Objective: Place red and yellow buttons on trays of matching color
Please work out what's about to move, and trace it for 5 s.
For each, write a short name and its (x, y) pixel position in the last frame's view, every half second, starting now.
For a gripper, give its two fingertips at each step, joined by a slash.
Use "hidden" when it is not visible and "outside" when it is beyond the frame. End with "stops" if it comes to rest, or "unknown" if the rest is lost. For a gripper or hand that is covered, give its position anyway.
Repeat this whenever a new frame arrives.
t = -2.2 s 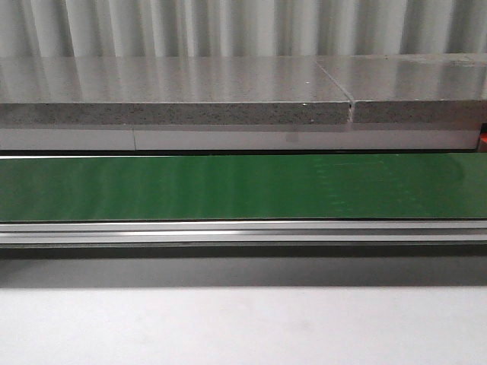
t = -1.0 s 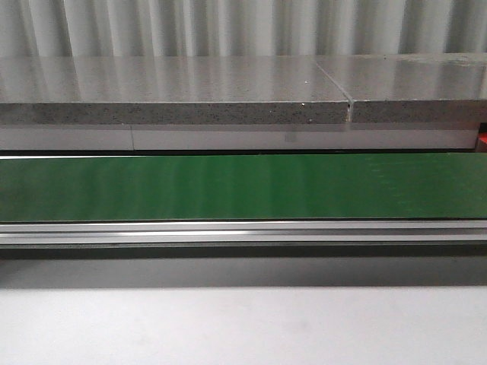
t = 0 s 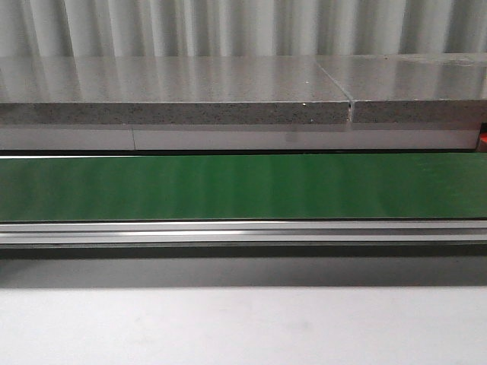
red mushroom push button: hidden hidden (2, 160) (20, 157) (51, 157) (76, 156) (100, 156) (126, 156) (155, 156) (183, 156) (210, 156)

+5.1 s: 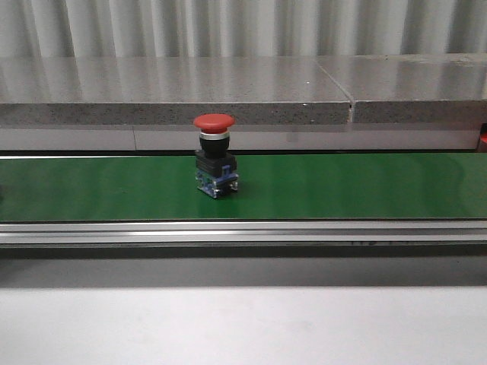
red mushroom push button: (215, 156) (240, 155) (269, 155) (293, 155) (320, 154) (348, 154) (375, 154) (402, 154) (428, 132) hidden hidden
yellow mushroom push button: hidden (2, 161) (17, 159) (40, 159) (67, 158) (95, 157) (122, 157) (149, 157) (176, 157) (204, 157) (232, 157)
black robot gripper: outside outside outside outside outside (469, 40)/(485, 30) (415, 101)/(473, 90) (398, 154)/(431, 141) (422, 132)/(454, 122) outside outside

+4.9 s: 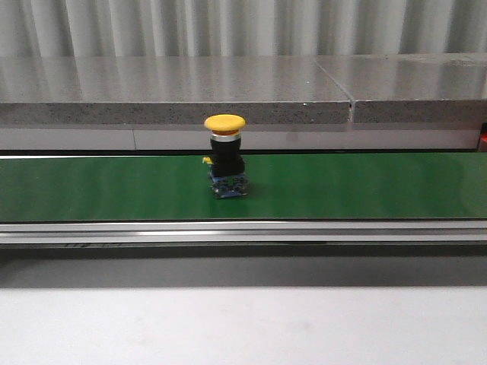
yellow mushroom push button: (227, 157) (253, 156) (281, 156) (307, 155) (335, 155) (364, 155) (392, 154) (409, 155) (420, 155) hidden hidden
black robot gripper: outside outside outside outside outside outside (417, 115)/(481, 116) (408, 134)/(457, 132) (399, 154)/(434, 148) outside outside

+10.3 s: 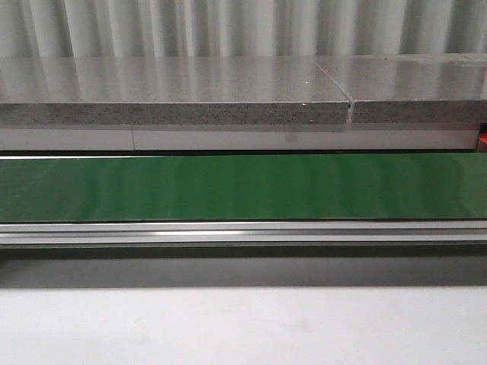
red mushroom push button: hidden hidden hidden hidden hidden hidden hidden hidden hidden (1, 175) (7, 157)

